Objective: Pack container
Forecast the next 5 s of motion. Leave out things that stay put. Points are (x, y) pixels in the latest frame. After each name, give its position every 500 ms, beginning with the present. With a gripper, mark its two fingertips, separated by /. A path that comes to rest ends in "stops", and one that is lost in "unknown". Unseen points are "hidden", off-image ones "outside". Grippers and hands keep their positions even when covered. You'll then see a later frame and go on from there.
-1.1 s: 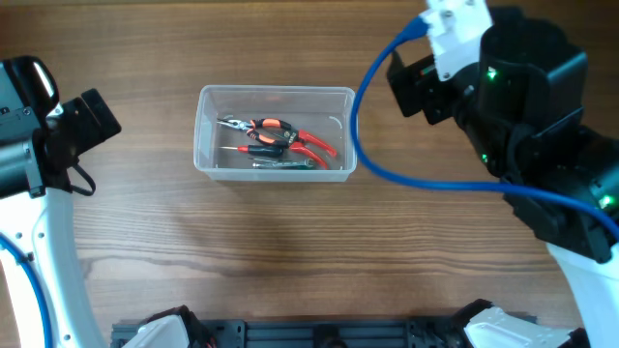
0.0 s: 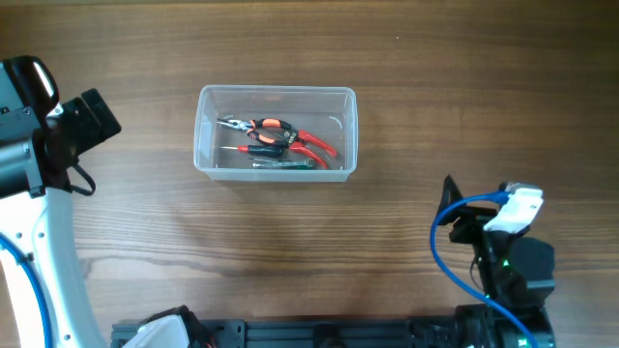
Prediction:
robot's left gripper: (41, 140)/(99, 113) (41, 140)/(99, 113) (41, 140)/(99, 113) (43, 140)/(101, 113) (82, 153)/(145, 139) (163, 189)/(213, 191) (171, 196)/(218, 197) stops
robot's right gripper: (447, 179)/(497, 185) (437, 188)/(483, 192) stops

